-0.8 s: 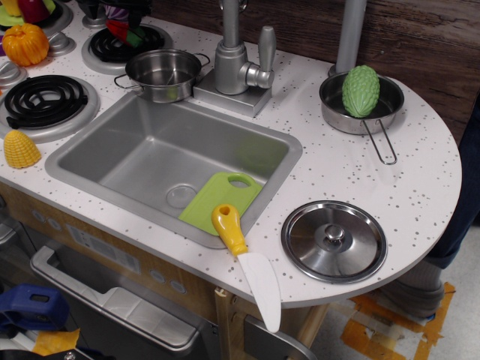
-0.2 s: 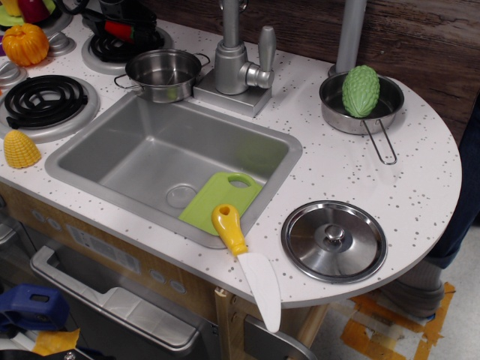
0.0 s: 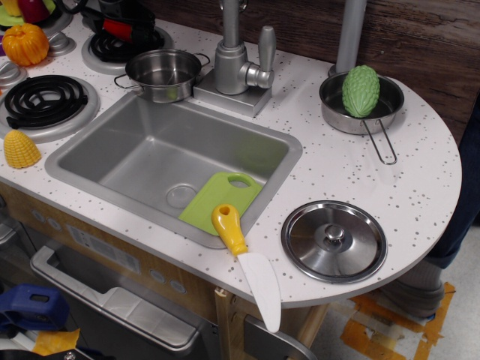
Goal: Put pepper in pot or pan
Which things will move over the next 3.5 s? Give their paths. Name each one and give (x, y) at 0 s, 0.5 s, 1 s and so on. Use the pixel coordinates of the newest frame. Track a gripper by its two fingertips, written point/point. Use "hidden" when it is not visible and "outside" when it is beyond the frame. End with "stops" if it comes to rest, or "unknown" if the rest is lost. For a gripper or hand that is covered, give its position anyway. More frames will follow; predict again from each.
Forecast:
red toy chili pepper: (122, 31) (119, 29) (120, 30) (127, 32) (134, 35) (130, 31) (92, 9) (104, 15)
black robot gripper: (100, 34)/(139, 43) (103, 27)/(142, 39) (109, 23)/(144, 37) (117, 26)/(147, 38) (126, 28)/(149, 40) (122, 25)/(143, 37) (85, 3)/(105, 14) (94, 11)/(117, 17)

